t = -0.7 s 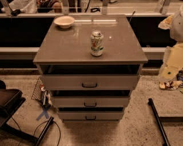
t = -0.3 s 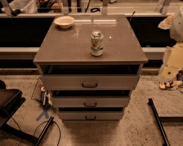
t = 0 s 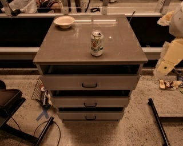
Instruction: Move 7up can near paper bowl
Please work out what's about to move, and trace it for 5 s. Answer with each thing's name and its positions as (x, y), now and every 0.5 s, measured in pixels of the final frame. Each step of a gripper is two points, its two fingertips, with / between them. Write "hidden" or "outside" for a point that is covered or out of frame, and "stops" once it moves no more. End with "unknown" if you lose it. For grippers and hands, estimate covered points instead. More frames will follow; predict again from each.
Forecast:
7up can: (97, 43) (97, 43) (97, 43) (97, 43) (97, 43) (97, 43) (97, 43) (97, 43) (96, 43) (94, 41) (89, 35)
robot gripper: (157, 74)/(159, 22) (145, 59)/(152, 15) (132, 50)/(142, 14) (120, 48)/(131, 18) (109, 49)/(121, 23) (99, 47)/(111, 26) (92, 47)/(103, 28) (88, 45)/(96, 32) (88, 43)/(93, 34) (87, 41)/(91, 33) (82, 34)/(87, 26)

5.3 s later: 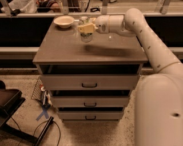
7up can: (85, 29) (82, 23) (86, 12) (88, 5) (86, 6) (82, 9) (81, 12) (80, 17) (80, 19) stops
robot gripper: (78, 28)/(83, 21) (74, 21)/(79, 15) (78, 9)/(83, 5) (80, 2)/(85, 0) (79, 2)/(84, 0) (75, 5)/(81, 2) (74, 10)/(81, 5) (73, 14)/(80, 10) (73, 17)/(80, 13) (72, 17)/(79, 13) (71, 18)/(79, 14)

